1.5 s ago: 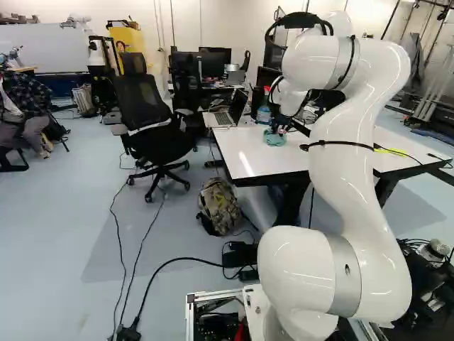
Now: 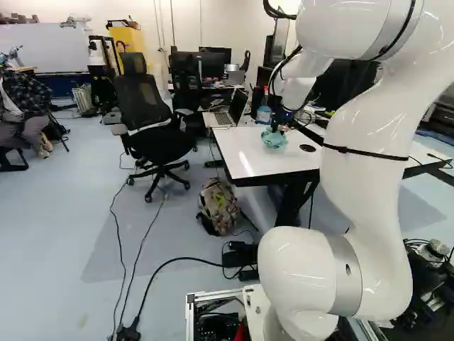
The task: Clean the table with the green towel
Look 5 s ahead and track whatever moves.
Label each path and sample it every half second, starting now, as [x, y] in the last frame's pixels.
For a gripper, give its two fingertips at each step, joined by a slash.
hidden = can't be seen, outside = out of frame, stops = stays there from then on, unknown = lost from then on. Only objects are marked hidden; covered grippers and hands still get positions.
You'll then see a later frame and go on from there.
green towel: [273, 139] [273, 140] [277, 141] [285, 140] [294, 140] [303, 140] [305, 145] stops
robot's right gripper: [273, 135]/[276, 136] [270, 137]/[274, 138] [275, 137]/[279, 138] [284, 136]/[288, 137] [293, 136]/[296, 137] [302, 136]/[306, 137] [298, 133]/[313, 139] [294, 130]/[320, 140] [294, 130]/[319, 139] [290, 130]/[315, 139] [282, 131]/[308, 139]

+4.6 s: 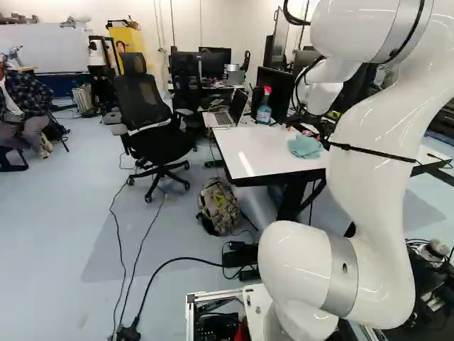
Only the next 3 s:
robot's right gripper: [288, 130]/[314, 139] [280, 131]/[306, 139] [268, 134]/[295, 140] [254, 140]/[282, 143] [244, 146]/[273, 147] [237, 152]/[268, 151] [234, 155]/[265, 154]

